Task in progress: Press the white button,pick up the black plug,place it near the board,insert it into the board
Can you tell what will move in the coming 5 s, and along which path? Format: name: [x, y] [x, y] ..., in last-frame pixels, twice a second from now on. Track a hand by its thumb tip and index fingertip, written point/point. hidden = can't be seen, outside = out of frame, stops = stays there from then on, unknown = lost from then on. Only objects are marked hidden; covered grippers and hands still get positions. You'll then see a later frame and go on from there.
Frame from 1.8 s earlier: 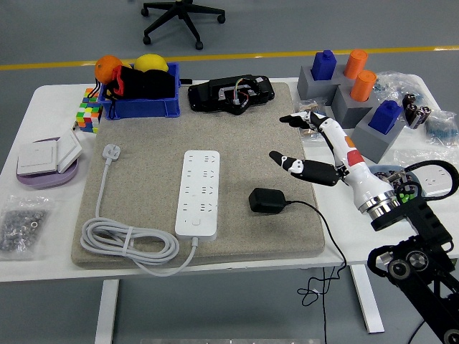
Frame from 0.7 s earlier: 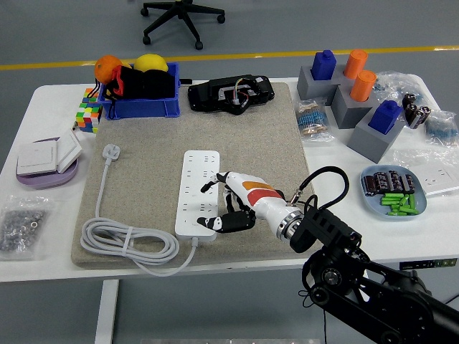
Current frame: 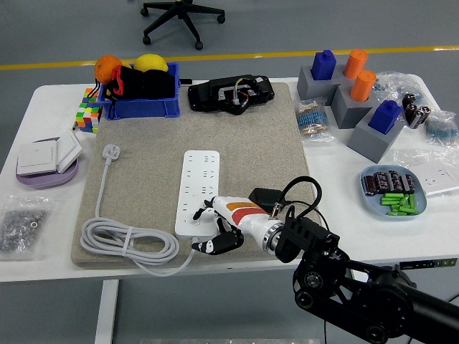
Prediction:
white and black robot hand: [193, 246]/[195, 218] [194, 244]/[196, 219] [196, 247]/[196, 221] [189, 227]/[191, 203] [199, 199]/[203, 172] [230, 207]/[233, 168] [252, 207]/[256, 168] [258, 211]/[262, 180] [259, 212]/[264, 187] [259, 211]/[265, 189] [259, 212]/[265, 191]
human hand on the right: outside outside outside [130, 11]/[151, 26] [176, 158]/[223, 156] [179, 163]/[222, 166] stops

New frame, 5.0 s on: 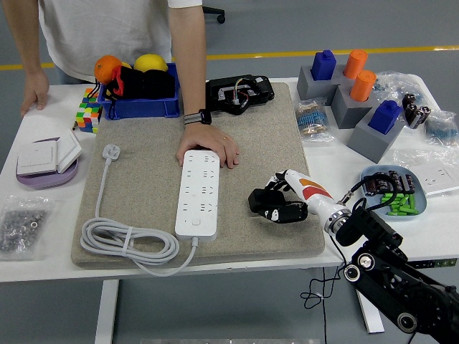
black plug adapter: [267, 201] [266, 203] [266, 202] [261, 199] [239, 192] [216, 196] [209, 198] [209, 199] [211, 200] stops
white and black robot hand: [259, 212]/[265, 191] [260, 213]/[266, 191] [259, 212]/[265, 191] [254, 210]/[260, 188] [232, 203]/[237, 180] [210, 208]/[213, 184] [202, 210]/[205, 186] [203, 210]/[205, 186] [204, 210]/[207, 187] stops
human hand on the left: [40, 108]/[22, 115] [40, 108]/[22, 115] [36, 111]/[22, 114] [30, 113]/[20, 113] [22, 115]/[15, 113] stops

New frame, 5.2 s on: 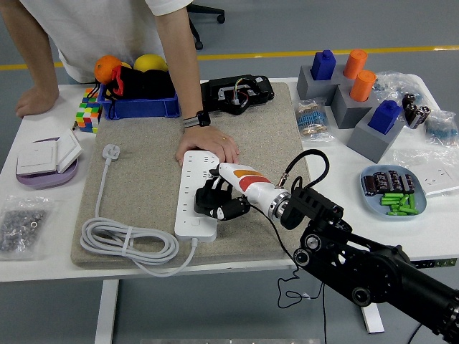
white and black robot hand: [205, 212]/[207, 188] [204, 214]/[206, 191] [205, 215]/[207, 191] [206, 216]/[205, 191] [200, 218]/[190, 171] [207, 190]/[202, 135] [264, 152]/[274, 101] [330, 131]/[352, 94] [375, 122]/[401, 92] [403, 108]/[431, 80] [409, 106]/[439, 83]
human hand on the left: [22, 115]/[16, 113] [22, 115]/[16, 113] [23, 115]/[17, 113] [23, 116]/[17, 114] [10, 92]/[4, 98] outside outside outside outside outside outside
human hand on the right: [181, 165]/[222, 165] [181, 165]/[222, 165] [182, 165]/[223, 165] [181, 166]/[223, 165] [163, 107]/[199, 104] [44, 45]/[58, 46] outside outside outside outside outside

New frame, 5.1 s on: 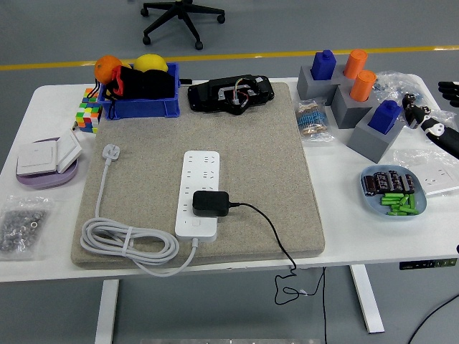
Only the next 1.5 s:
white and black robot hand: [409, 107]/[439, 84] [408, 108]/[433, 85] [403, 115]/[425, 90] [406, 119]/[427, 96]

